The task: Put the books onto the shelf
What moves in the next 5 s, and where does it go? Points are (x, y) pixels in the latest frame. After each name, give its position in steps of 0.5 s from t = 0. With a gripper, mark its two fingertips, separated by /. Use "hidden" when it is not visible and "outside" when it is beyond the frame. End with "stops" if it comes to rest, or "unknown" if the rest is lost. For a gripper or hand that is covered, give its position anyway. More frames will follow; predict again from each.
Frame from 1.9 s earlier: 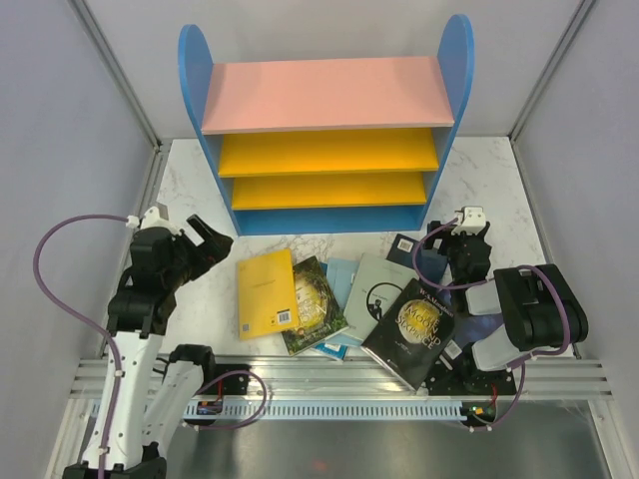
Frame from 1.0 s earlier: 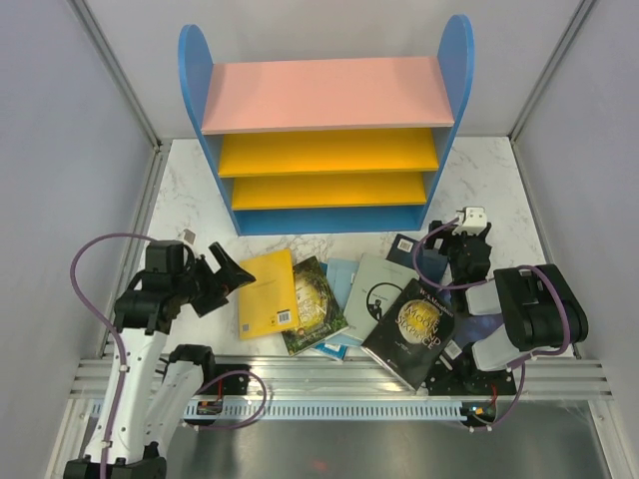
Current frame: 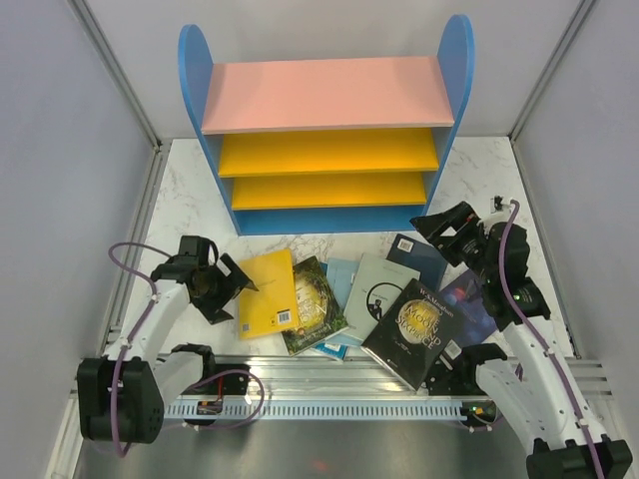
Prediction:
yellow book: (267, 292) (268, 292) (275, 285) (281, 279) (289, 266) (288, 259) (273, 268) (283, 235) (298, 217) (325, 204) (336, 195)
dark green book with gold centre: (309, 305) (309, 305) (309, 305) (309, 305) (310, 298) (304, 298) (286, 307) stops
robot's left gripper: (232, 315)/(255, 290) (239, 319)/(258, 293) (251, 303)/(263, 279) (260, 296)/(271, 276) (276, 294)/(284, 283) (270, 263)/(270, 263) (258, 271)/(259, 271) (263, 238)/(264, 238) (276, 227)/(276, 226) (306, 215)/(306, 215) (318, 214)/(319, 214)
robot's right gripper: (413, 220)/(429, 237) (415, 217)/(433, 233) (418, 227)/(438, 243) (419, 225)/(440, 242) (420, 225)/(441, 242) (420, 227)/(442, 244) (416, 233)/(435, 250) (403, 230)/(412, 247) (405, 237)/(405, 252) (384, 240)/(387, 257) (373, 227)/(375, 243)

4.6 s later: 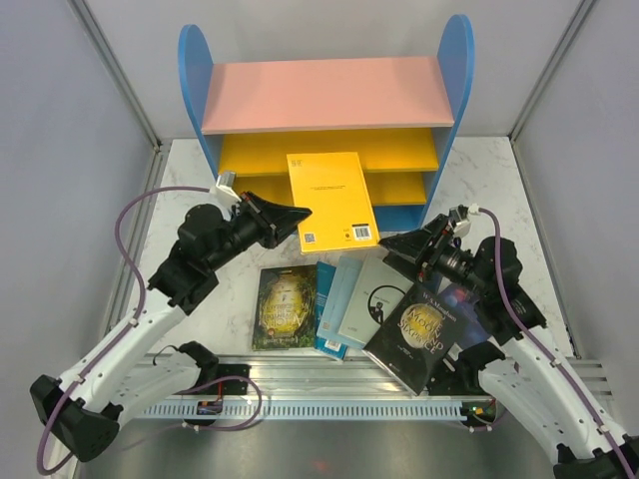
yellow book: (332, 201) (338, 193) (343, 185) (360, 169) (397, 142) (402, 143) stops
dark green book with gold centre: (286, 307) (286, 307) (286, 307) (286, 307) (286, 307) (286, 307) (286, 307) (286, 307) (285, 307) (281, 306) (293, 296)
robot's left gripper: (308, 212)/(308, 211) (319, 213)/(320, 212) (322, 202)/(322, 202) (303, 218)/(314, 198) (268, 235)/(276, 218) (253, 251)/(261, 234) (251, 257)/(261, 239) (253, 298)/(276, 276) (244, 310)/(265, 285) (249, 322)/(270, 299) (266, 316)/(280, 294)
robot's right gripper: (381, 240)/(384, 257) (367, 226)/(369, 241) (368, 216)/(368, 217) (386, 194)/(387, 196) (414, 163)/(414, 165) (420, 142)/(424, 170) (422, 165)/(426, 193) (329, 265)/(347, 277) (307, 297)/(331, 307) (287, 303)/(309, 312) (301, 312)/(304, 314)

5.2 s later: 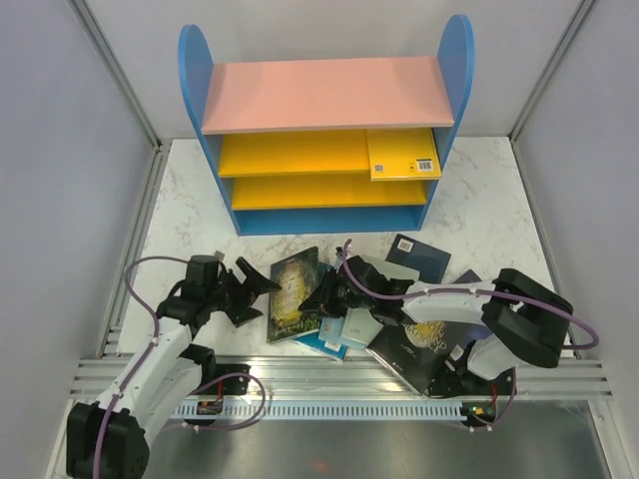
dark green book with gold centre: (295, 294) (292, 273) (289, 252) (279, 238) (266, 228) (259, 220) (259, 207) (257, 205) (254, 207) (312, 228) (353, 204)
robot's left gripper: (261, 310)/(278, 287) (246, 251)/(262, 235) (265, 232)/(268, 224) (266, 231)/(266, 230) (247, 216)/(247, 215) (241, 215)/(241, 213) (240, 193)/(240, 191) (241, 196)/(241, 194) (238, 197)/(238, 195) (229, 221)/(235, 202) (226, 238)/(236, 220)
robot's right gripper: (301, 307)/(304, 309) (310, 271)/(312, 272) (308, 267)/(309, 269) (299, 264)/(300, 268) (327, 253)/(321, 268) (309, 236)/(307, 250) (319, 258)/(323, 267) (287, 235)/(293, 246) (291, 231)/(291, 232) (350, 261)/(350, 262) (367, 239)/(369, 240)

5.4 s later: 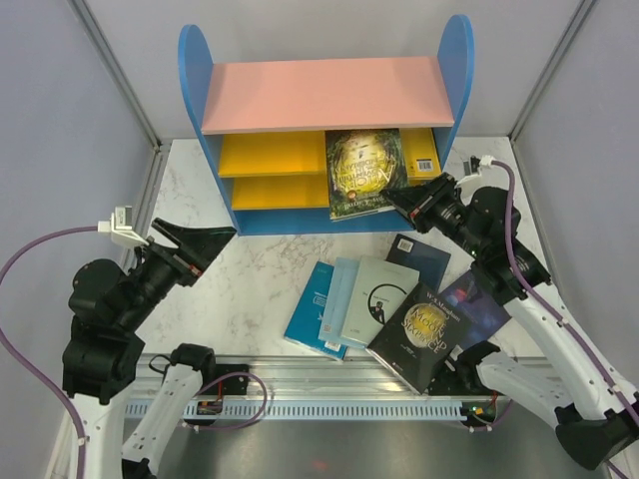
dark green book with gold centre: (366, 169) (403, 134) (403, 137) (403, 140) (404, 144) (403, 151) (402, 150) (402, 144) (403, 134) (403, 139) (403, 141)
robot's left gripper: (220, 243)/(232, 228) (216, 246)/(230, 232) (217, 246)/(232, 231) (221, 249)/(235, 233) (222, 250)/(237, 234) (223, 249)/(238, 232) (226, 246)/(241, 229) (228, 241)/(244, 222) (231, 237)/(248, 217) (234, 232)/(251, 213) (258, 249)/(274, 232)
robot's right gripper: (383, 191)/(384, 194) (418, 157)/(417, 159) (425, 156)/(425, 159) (424, 160)/(423, 162) (425, 145)/(423, 166) (421, 173)/(420, 194) (420, 180)/(420, 183) (421, 170)/(421, 173) (426, 147)/(424, 164) (430, 160)/(428, 182) (422, 197)/(427, 220)

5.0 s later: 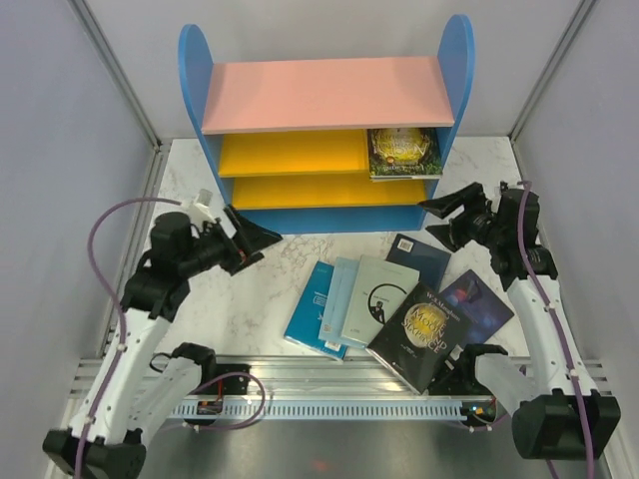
pale grey book with letter G: (379, 301) (379, 301) (385, 298) (394, 292) stops
black book with gold moon: (418, 337) (418, 337) (424, 335) (432, 331) (437, 331) (444, 330) stops
purple galaxy book: (465, 315) (465, 315) (469, 315) (474, 314) (478, 314) stops
robot's left gripper: (264, 254)/(281, 238) (333, 318)/(359, 317) (356, 355)/(383, 356) (384, 353)/(411, 350) (389, 347)/(412, 339) (387, 334)/(387, 334) (327, 333)/(346, 326) (268, 314)/(294, 300) (296, 305)/(320, 298) (324, 305)/(344, 300) (343, 309)/(347, 307)
robot's right gripper: (420, 204)/(427, 226) (412, 274)/(431, 294) (411, 285)/(430, 305) (407, 293)/(427, 311) (404, 303)/(423, 322) (402, 296)/(420, 317) (401, 255)/(419, 275) (397, 257)/(416, 276) (394, 259)/(412, 276) (394, 267)/(412, 284) (394, 269)/(412, 286)

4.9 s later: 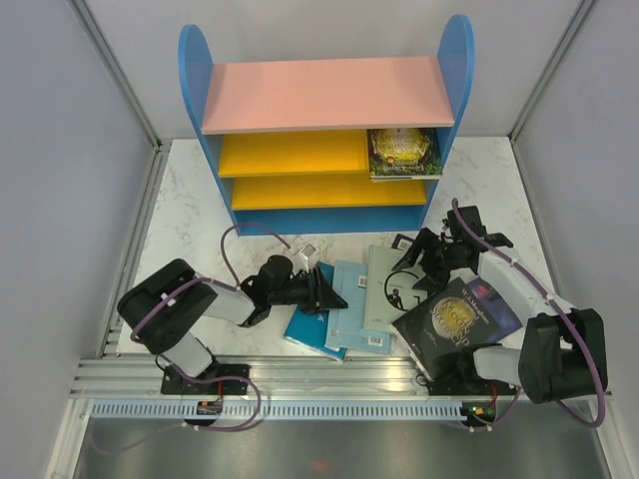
light blue book: (360, 307) (357, 302) (324, 275) (319, 249) (311, 242) (303, 237) (319, 221) (355, 174) (396, 131) (403, 134) (403, 143)
robot's left gripper: (341, 308)/(348, 305) (341, 305)/(341, 304) (308, 276)/(308, 275) (304, 254)/(304, 253) (294, 251)/(294, 251) (286, 248)/(286, 247) (277, 259)/(284, 242) (258, 268)/(267, 253) (239, 278)/(246, 265) (235, 283)/(241, 270) (235, 282)/(241, 269)
robot's right gripper: (394, 269)/(412, 286) (395, 266)/(413, 283) (382, 255)/(397, 273) (365, 257)/(375, 275) (346, 264)/(351, 279) (336, 261)/(336, 263) (350, 251)/(350, 253) (373, 196)/(372, 198) (411, 156)/(411, 158) (421, 153)/(421, 156) (420, 142)/(420, 175)

